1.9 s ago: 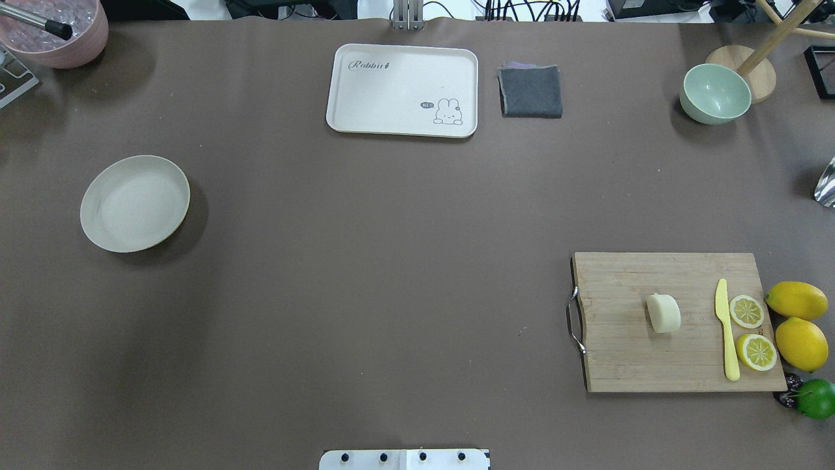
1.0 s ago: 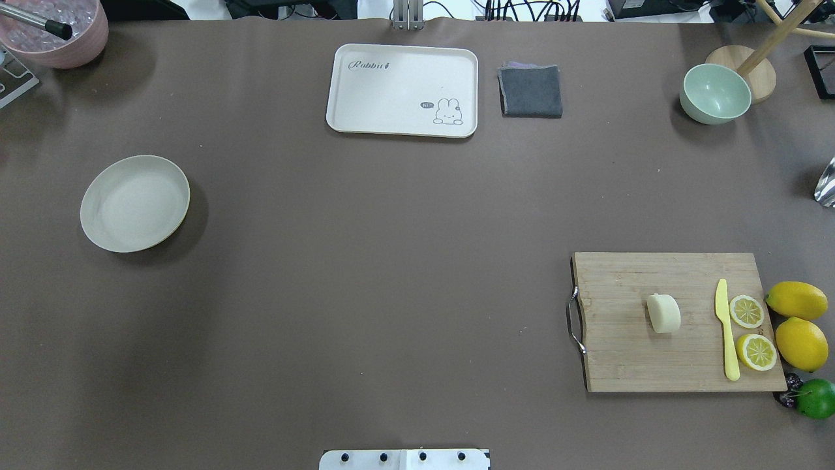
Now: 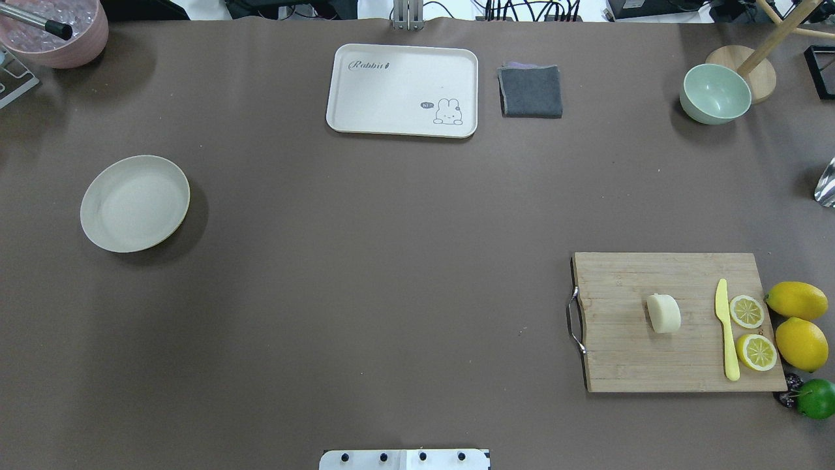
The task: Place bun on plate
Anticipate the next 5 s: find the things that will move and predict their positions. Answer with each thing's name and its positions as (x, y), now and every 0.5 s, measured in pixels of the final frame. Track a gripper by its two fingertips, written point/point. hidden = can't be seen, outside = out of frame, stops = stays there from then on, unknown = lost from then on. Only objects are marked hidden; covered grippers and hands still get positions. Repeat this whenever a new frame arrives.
round cream plate: (134, 204) (134, 204) (134, 204) (134, 204) (134, 204) (134, 204) (136, 204) (139, 205) (204, 205) (287, 204) (369, 236)
robot's left gripper: outside outside outside outside/(25, 181) (40, 194)/(76, 205) (57, 194)/(87, 203) (65, 197)/(88, 204) (78, 199)/(95, 205) (112, 182)/(114, 182) (200, 177)/(202, 176) (324, 239)/(327, 239)
robot's right gripper: outside outside outside outside (789, 230)/outside (773, 225)/(825, 225) stops

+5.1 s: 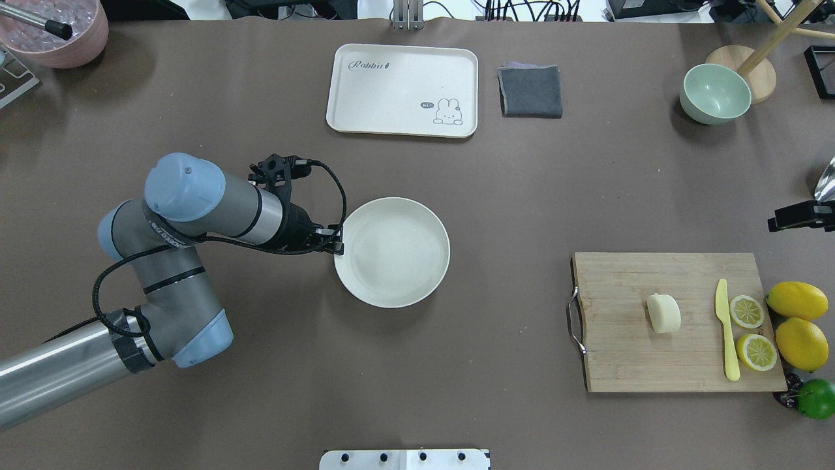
white steamed bun: (664, 313) (664, 313) (664, 313) (664, 313) (664, 313) (664, 313) (664, 313) (664, 313) (642, 301) (606, 284) (522, 266)
robot's left gripper: (335, 250)/(337, 250) (334, 252)/(354, 251) (258, 190)/(301, 182) (133, 130)/(177, 128) (35, 107)/(80, 113) (24, 107)/(70, 114) (24, 106)/(70, 114) (25, 106)/(70, 113) (18, 103)/(65, 110) outside outside
robot's right gripper: (772, 225)/(823, 224) (763, 218)/(814, 218) (711, 218)/(761, 223) (675, 240)/(726, 245) (647, 273)/(699, 276) (626, 306)/(677, 304) (633, 314)/(683, 309) (639, 312)/(677, 309) (645, 302)/(652, 302) (591, 280)/(595, 280) (522, 263)/(527, 264)

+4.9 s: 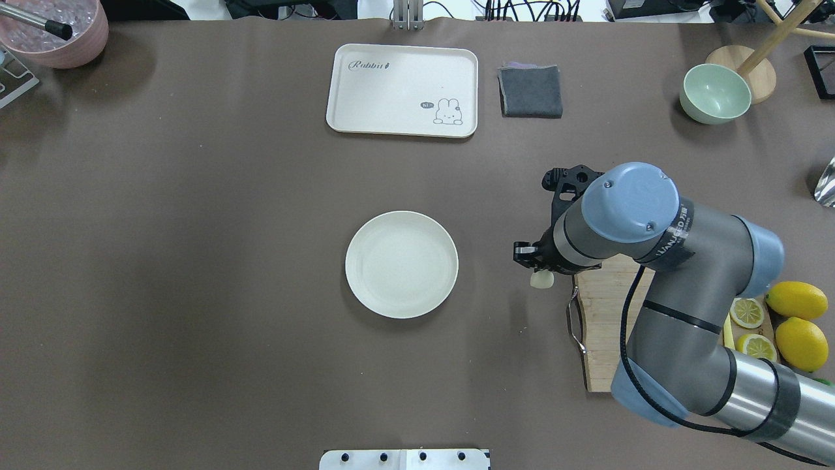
white steamed bun: (541, 270) (470, 255) (391, 260) (371, 267) stops
robot's right gripper: (539, 267)/(544, 267) (470, 250)/(475, 251) (399, 250)/(404, 252) (371, 265)/(408, 271) (369, 251)/(418, 260) (388, 214)/(439, 225) (490, 178)/(542, 185) (660, 156)/(713, 153) outside outside outside

